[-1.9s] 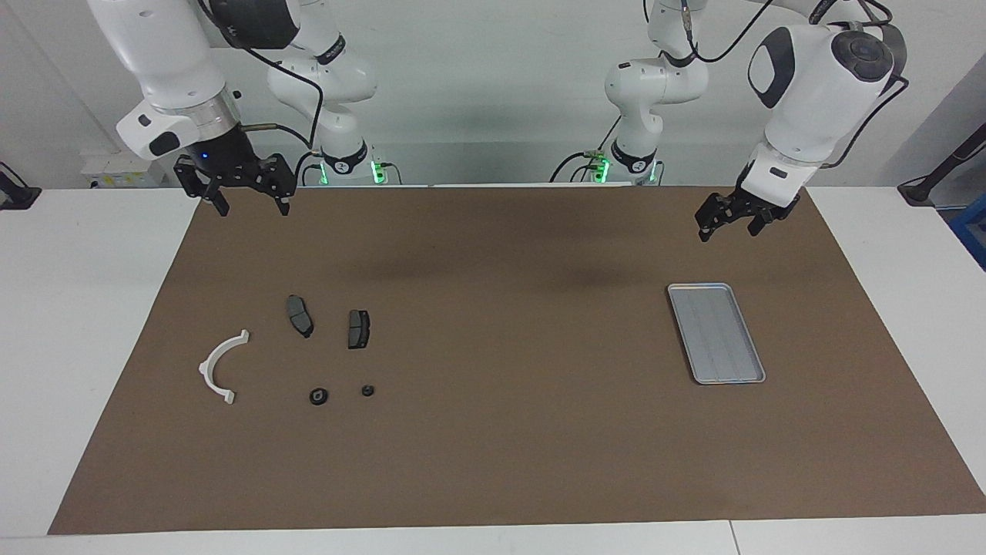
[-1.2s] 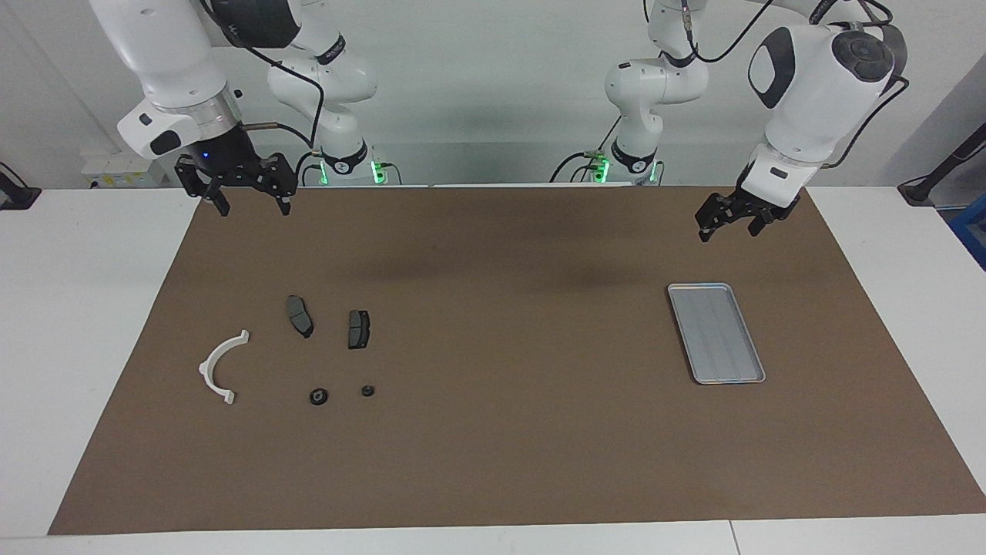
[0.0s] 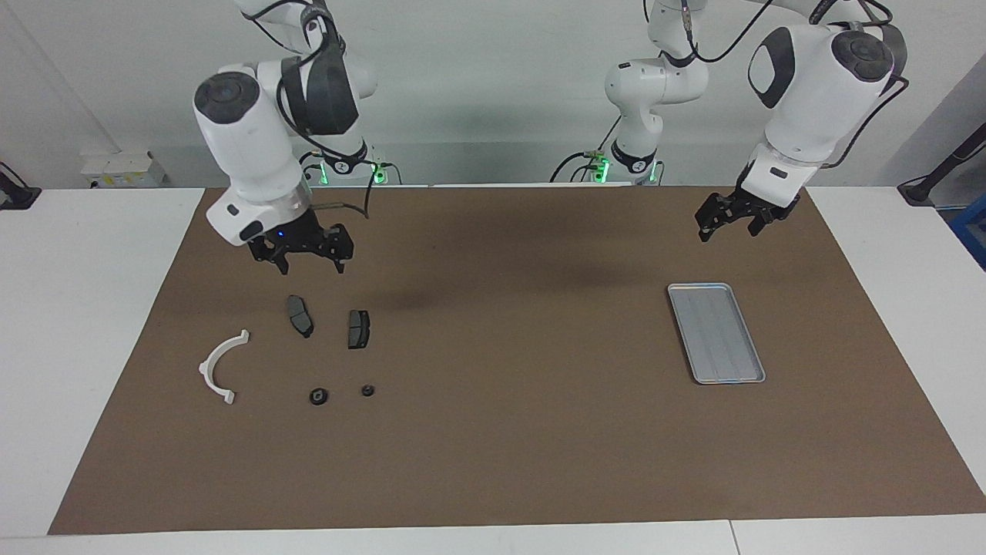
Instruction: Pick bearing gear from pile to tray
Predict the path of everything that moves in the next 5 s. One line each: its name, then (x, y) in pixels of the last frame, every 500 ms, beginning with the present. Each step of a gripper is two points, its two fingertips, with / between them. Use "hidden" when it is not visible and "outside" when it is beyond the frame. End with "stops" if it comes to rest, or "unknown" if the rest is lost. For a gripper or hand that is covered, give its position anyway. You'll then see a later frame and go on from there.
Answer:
small black bearing gear: (368, 390) (368, 390) (368, 390) (368, 390) (370, 393) (368, 393) (387, 324) (505, 260) (549, 282) (553, 308) (552, 319)
robot's right gripper: (287, 271)/(339, 270) (318, 336)/(365, 338) (343, 381)/(386, 387) (347, 390)/(385, 396) (356, 393)/(376, 397) (359, 394)/(370, 396) (365, 319)/(378, 321) (497, 255)/(509, 258) (541, 284)/(552, 288) (545, 311)/(555, 315) (545, 322)/(555, 326)

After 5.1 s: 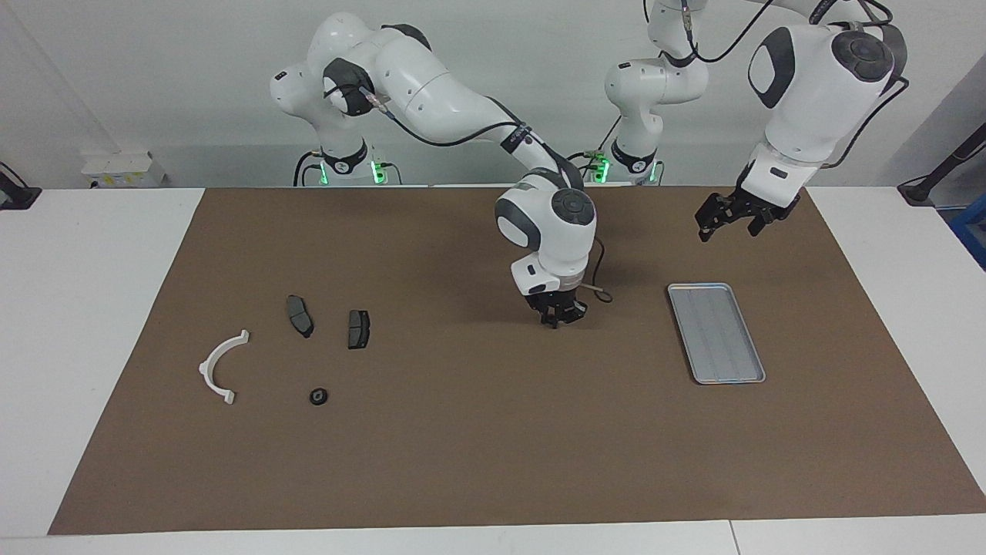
small black bearing gear: (552, 321) (549, 319) (549, 319) (549, 319) (549, 319) (549, 319) (549, 319) (549, 319) (565, 316) (644, 309) (711, 307)
larger black bearing gear: (319, 396) (319, 396) (319, 396) (319, 396) (319, 396) (319, 396) (319, 396) (319, 396) (318, 390) (337, 348) (402, 301)
robot's left gripper: (706, 238)/(751, 232) (706, 238)/(751, 232) (699, 244)/(741, 233) (590, 293)/(626, 276) (524, 308)/(557, 292) (528, 319)/(557, 304) (531, 322)/(557, 308) (537, 322)/(555, 312) (550, 319)/(558, 314) (653, 307)/(663, 303) (709, 309)/(719, 307)
robot's right gripper: (545, 322)/(555, 326) (523, 314)/(549, 327) (403, 315)/(452, 326) (295, 358)/(347, 362) (291, 379)/(337, 384) (298, 393)/(342, 399) (303, 397)/(339, 402) (310, 401)/(327, 403) (310, 396)/(326, 399) (302, 359)/(320, 361) (417, 274)/(435, 278)

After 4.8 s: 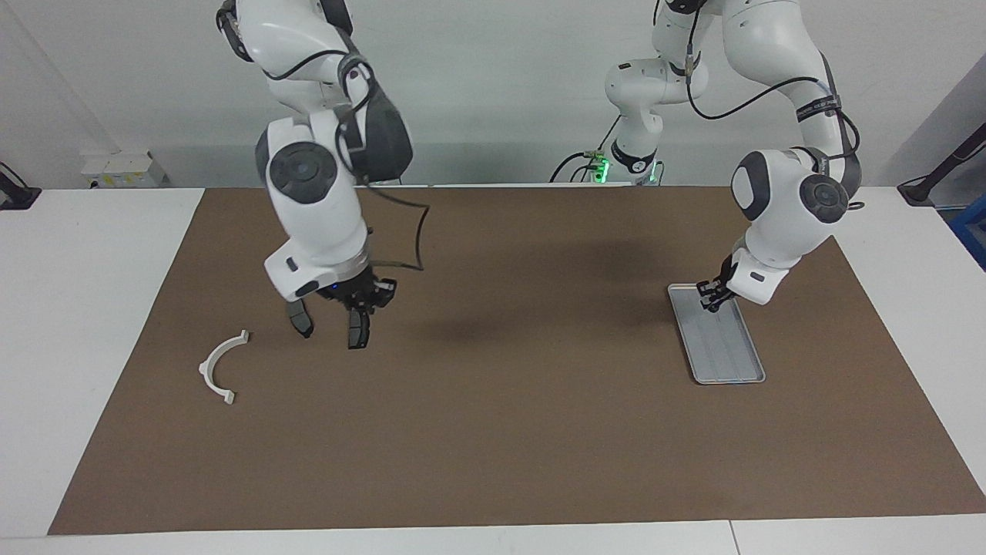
larger black bearing gear: (364, 307) (455, 293) (542, 283) (545, 322) stops
robot's left gripper: (705, 306)/(715, 303) (706, 308)/(715, 306) (704, 306)/(713, 304) (701, 306)/(710, 304) (697, 305)/(712, 303) (688, 306)/(715, 300) (640, 306)/(669, 296) (570, 312)/(598, 298) (535, 325)/(562, 309) (534, 331)/(557, 317) (534, 331)/(551, 321)
robot's right gripper: (355, 305)/(374, 308) (486, 255)/(503, 262) (532, 285)/(547, 292) (536, 323)/(550, 330) (535, 328)/(549, 334) (528, 323)/(556, 336) (502, 337)/(539, 355) (402, 369)/(446, 379) (324, 375)/(373, 379) (286, 359)/(339, 358) (238, 304)/(296, 300)

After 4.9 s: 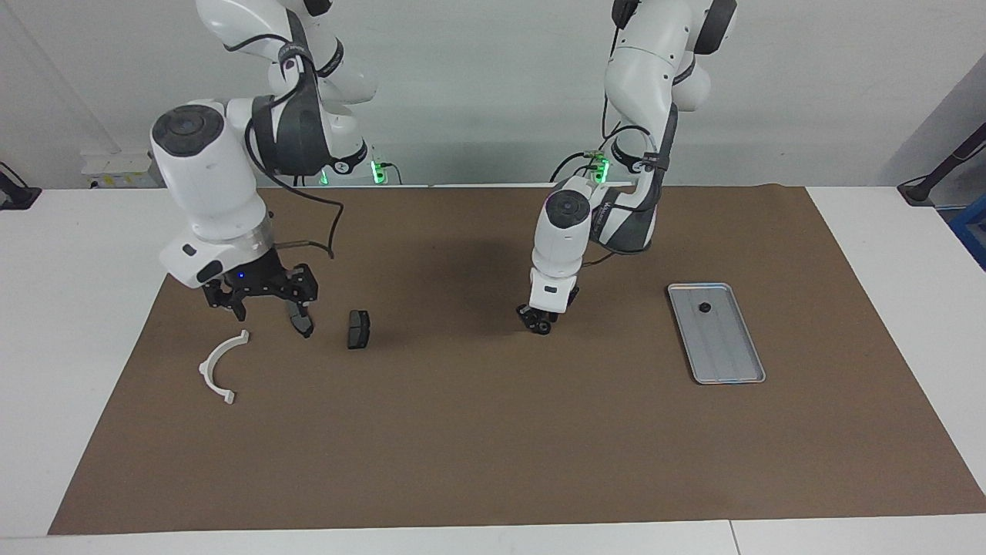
larger black bearing gear: (542, 327) (562, 329) (655, 333) (710, 338) stops
robot's left gripper: (533, 331)/(552, 321) (542, 330)/(554, 323) (650, 336)/(663, 329) (716, 339)/(729, 334) (714, 342)/(727, 337) (710, 342)/(722, 337) (717, 332)/(752, 319) (746, 260)/(787, 246) (742, 235)/(785, 223) stops
robot's right gripper: (242, 312)/(299, 309) (226, 236)/(284, 233) (220, 205)/(278, 202) stops

